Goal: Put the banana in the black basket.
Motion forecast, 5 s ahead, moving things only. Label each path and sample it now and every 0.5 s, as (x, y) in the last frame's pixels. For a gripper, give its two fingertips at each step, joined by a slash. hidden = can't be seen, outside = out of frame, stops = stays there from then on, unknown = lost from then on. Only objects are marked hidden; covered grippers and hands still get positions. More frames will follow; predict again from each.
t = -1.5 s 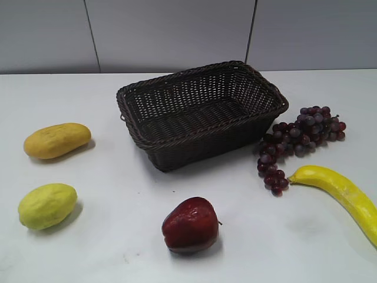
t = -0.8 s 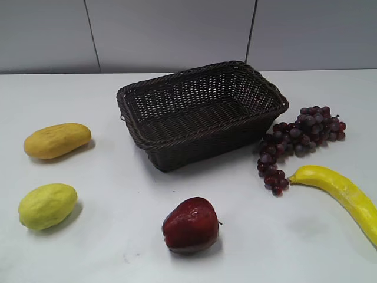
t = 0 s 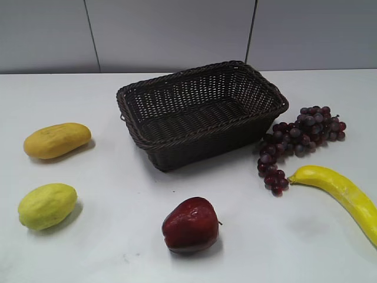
yellow banana: (343, 195) (343, 195) (343, 195) (343, 195) (343, 195) (347, 199) (352, 203) (357, 204) (364, 143) (372, 82) (344, 45)
robot's right gripper: outside outside (376, 171)/outside (340, 186)/(371, 179) (328, 190)/(356, 182) (326, 202)/(352, 192) (329, 201)/(345, 196) (353, 220)/(370, 214) (376, 184)/outside (375, 109)/outside (343, 61)/(354, 47)

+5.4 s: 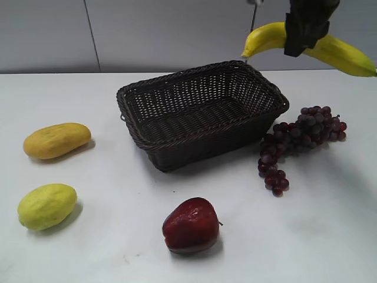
yellow banana: (309, 46) (267, 68) (232, 88) (219, 96) (214, 104) (210, 113) stops
robot's right gripper: (293, 54)/(297, 38) (252, 75)/(249, 61) (216, 95)/(210, 82) (208, 106)/(202, 93) (210, 113)/(199, 86) (209, 82)/(214, 53) (231, 42)/(250, 19) (287, 37)/(316, 27) (360, 56)/outside outside outside

